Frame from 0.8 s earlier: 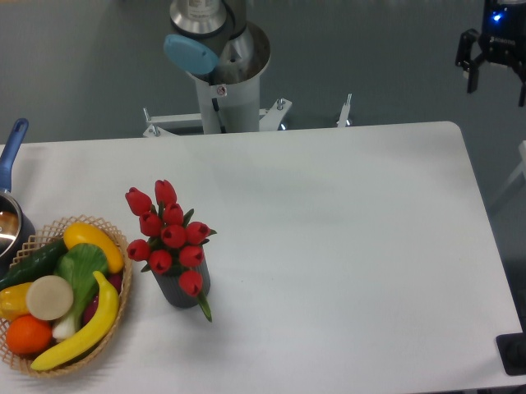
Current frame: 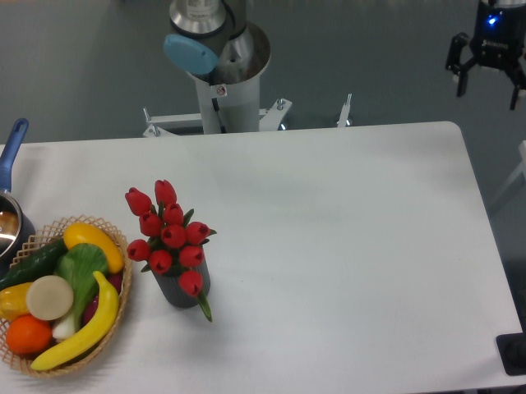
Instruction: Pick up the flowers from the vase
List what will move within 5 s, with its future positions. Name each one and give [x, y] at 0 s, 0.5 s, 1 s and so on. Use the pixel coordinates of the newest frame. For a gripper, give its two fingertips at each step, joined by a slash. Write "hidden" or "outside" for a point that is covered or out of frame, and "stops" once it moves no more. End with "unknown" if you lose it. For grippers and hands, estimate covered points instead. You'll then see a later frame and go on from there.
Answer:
gripper: [511, 107]/[460, 96] [486, 128]/[432, 119] [438, 170]/[384, 156] [376, 221]/[325, 199] [317, 248]/[274, 218] [268, 248]/[230, 213] [242, 252]/[208, 215] [215, 256]/[185, 217] [197, 261]/[170, 221] [186, 264]/[165, 232] [180, 261]/[167, 240]

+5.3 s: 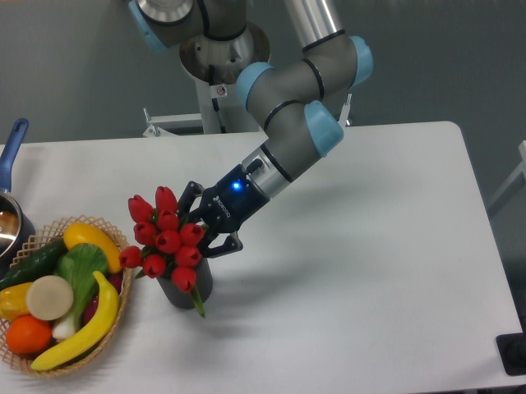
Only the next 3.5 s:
red tulip bouquet: [166, 245] [163, 233] [156, 211] [157, 187] [168, 164] [231, 136] [398, 117] [478, 141]
gripper: [179, 260]/[167, 240] [174, 252]/[161, 233] [168, 233]/[153, 213] [171, 215]/[154, 195] [183, 200]/[163, 180] [228, 177]/[203, 157] [389, 155]/[357, 143] [482, 169]/[449, 161]

